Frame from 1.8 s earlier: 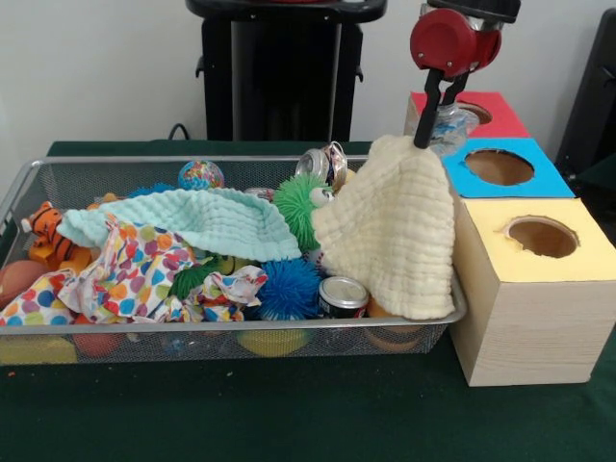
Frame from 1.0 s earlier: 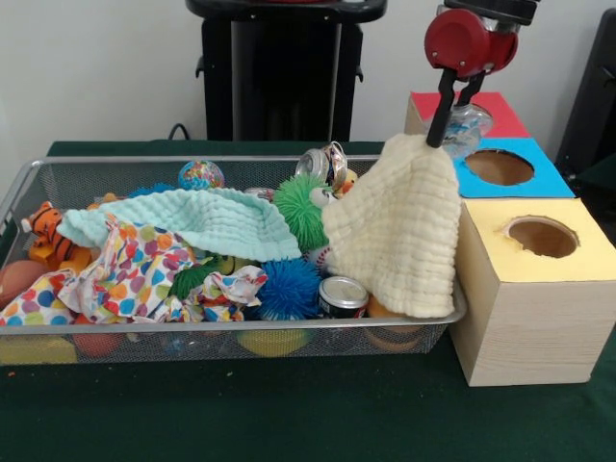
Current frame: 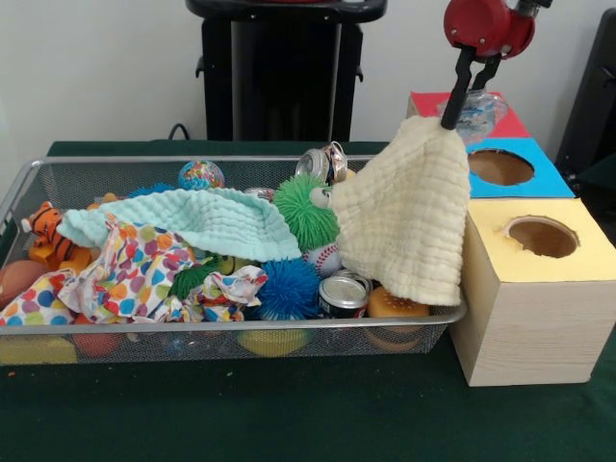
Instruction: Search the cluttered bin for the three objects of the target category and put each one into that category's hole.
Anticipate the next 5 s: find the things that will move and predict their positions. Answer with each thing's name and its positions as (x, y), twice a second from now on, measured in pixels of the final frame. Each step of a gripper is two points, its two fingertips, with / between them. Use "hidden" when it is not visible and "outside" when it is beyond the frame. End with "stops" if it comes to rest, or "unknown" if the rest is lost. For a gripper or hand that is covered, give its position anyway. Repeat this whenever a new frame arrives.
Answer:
crushed clear plastic bottle: (475, 115) (480, 111) (475, 110) (475, 113) (478, 113) (494, 108) (504, 105) (507, 105) (507, 106) (507, 104) (482, 106)
cream quilted cloth: (408, 210) (413, 206) (409, 205) (409, 207) (410, 206) (416, 200) (422, 196) (409, 228) (401, 250) stops
gripper: (462, 126)/(455, 127) (469, 120)/(462, 121) (464, 119)/(457, 120) (464, 123)/(457, 124) (462, 123)/(455, 123) (484, 115)/(477, 114) (495, 111)/(489, 110) (499, 111)/(488, 109) (501, 111)/(489, 109) (502, 110)/(489, 108) (481, 108)/(464, 105)

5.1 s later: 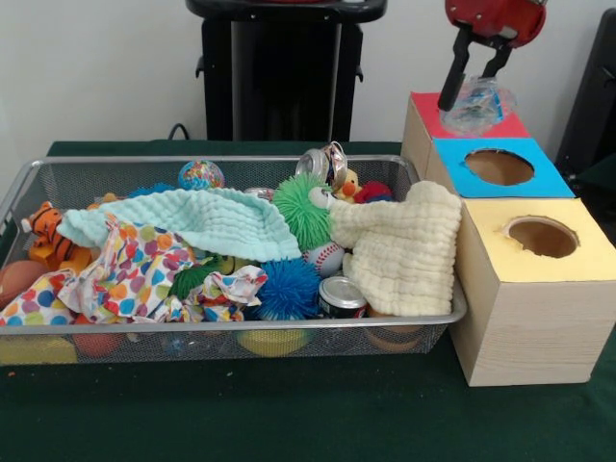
crushed clear plastic bottle: (476, 106) (460, 128) (480, 129) (486, 129) (482, 130) (479, 132) (481, 134) (487, 136) (485, 140) (483, 142) (475, 144)
gripper: (474, 110)/(456, 107) (451, 132)/(431, 127) (475, 133)/(458, 129) (482, 132)/(466, 129) (476, 133)/(460, 129) (473, 135)/(456, 132) (474, 140)/(459, 138) (481, 140)/(467, 137) (479, 144)/(465, 143) (478, 146)/(464, 144) (469, 147)/(454, 145)

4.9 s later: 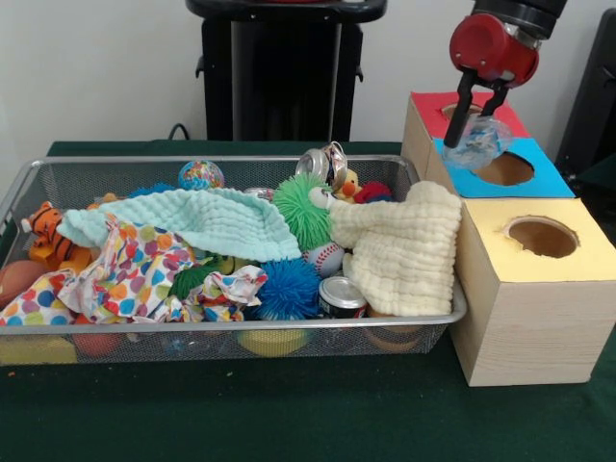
crushed clear plastic bottle: (477, 143) (465, 144) (469, 144) (478, 143) (478, 143) (475, 144) (473, 142) (473, 142) (475, 146) (481, 151) (488, 153)
gripper: (472, 147)/(457, 145) (455, 149)/(440, 147) (462, 148)/(447, 146) (473, 147)/(460, 145) (473, 147)/(459, 145) (470, 148)/(456, 146) (467, 148)/(460, 147) (466, 148)/(460, 147) (470, 149)/(463, 148) (477, 156)/(472, 155) (484, 158)/(479, 157)

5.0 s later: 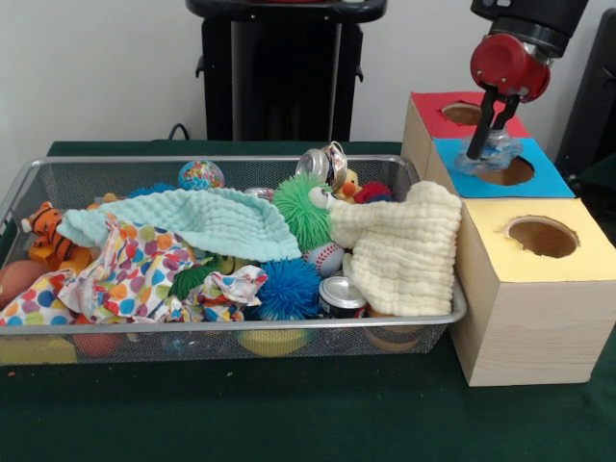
crushed clear plastic bottle: (488, 153) (485, 151) (483, 151) (487, 150) (489, 149) (489, 132) (494, 124) (493, 124) (485, 124) (481, 123) (478, 128)
gripper: (484, 158)/(479, 157) (479, 155)/(474, 153) (480, 156)/(467, 153) (482, 156)/(469, 153) (484, 155)/(471, 152) (483, 139)/(469, 135) (491, 128)/(477, 124) (490, 128)/(476, 125) (476, 129)/(459, 125) (476, 125)/(459, 120) (471, 133)/(455, 128)

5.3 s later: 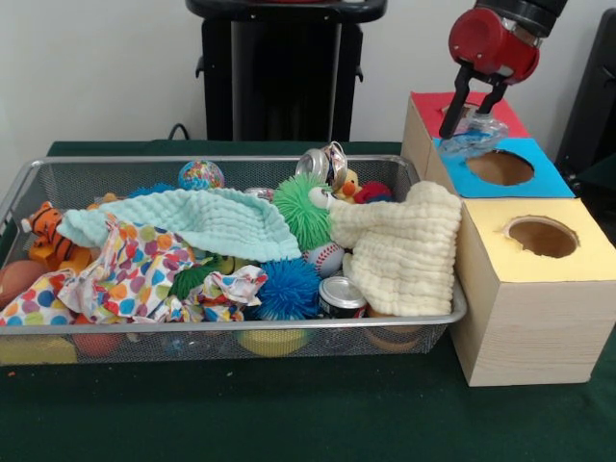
crushed clear plastic bottle: (474, 137) (472, 141) (469, 144) (468, 144) (475, 142) (485, 135) (485, 138) (476, 150) (477, 157) (489, 162) (501, 162)
gripper: (467, 140)/(451, 136) (466, 147)/(451, 144) (459, 150)/(453, 149) (459, 150)/(453, 149) (462, 148)/(456, 147) (478, 139)/(473, 138) (479, 140)/(474, 139) (465, 154)/(460, 154) (467, 159)/(462, 158) (481, 167)/(477, 166) (491, 166)/(487, 164)

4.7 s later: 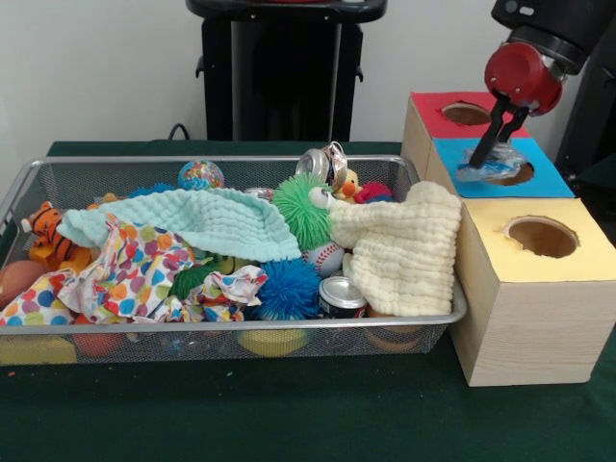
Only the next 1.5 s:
crushed clear plastic bottle: (494, 164) (503, 161) (510, 159) (510, 159)
gripper: (485, 167)/(482, 166) (496, 164)/(492, 162) (503, 161)/(499, 159) (503, 161)/(499, 159)

